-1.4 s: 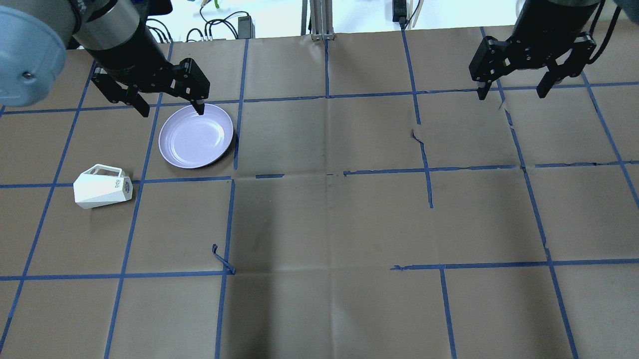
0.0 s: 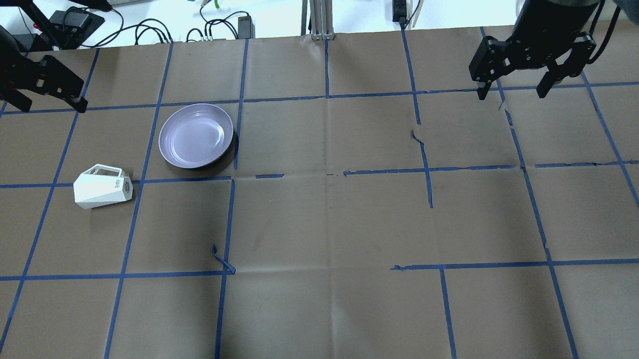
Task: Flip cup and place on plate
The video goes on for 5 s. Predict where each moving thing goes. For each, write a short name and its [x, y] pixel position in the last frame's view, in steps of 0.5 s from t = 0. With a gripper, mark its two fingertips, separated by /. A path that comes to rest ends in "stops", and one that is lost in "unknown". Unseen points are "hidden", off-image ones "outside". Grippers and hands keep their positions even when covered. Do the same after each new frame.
white faceted cup: [102, 187] [102, 187] [102, 187] [102, 187] [102, 187] [102, 187] [100, 186] [95, 184] [95, 171] [105, 140] [159, 130]
robot's left gripper: [34, 107]/[86, 107] outside outside outside/[1, 174] [28, 187]/[44, 177] [60, 185]/[69, 174] [83, 190]/[88, 181] [88, 184]/[90, 181] [83, 161]/[83, 161] [105, 137]/[106, 137] [163, 125]/[164, 125]

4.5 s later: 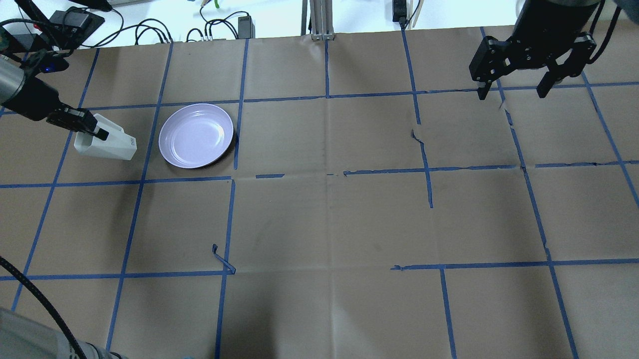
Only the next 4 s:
white faceted cup: [105, 140] [159, 130] [175, 132] [186, 138] stops
robot's left gripper: [105, 137]/[106, 137] [163, 125]/[164, 125] [187, 132]/[189, 132] [197, 137]/[198, 137] [193, 135]/[205, 139] [178, 115]/[213, 121] [163, 105]/[208, 107] [157, 104]/[204, 106] [156, 102]/[203, 103]

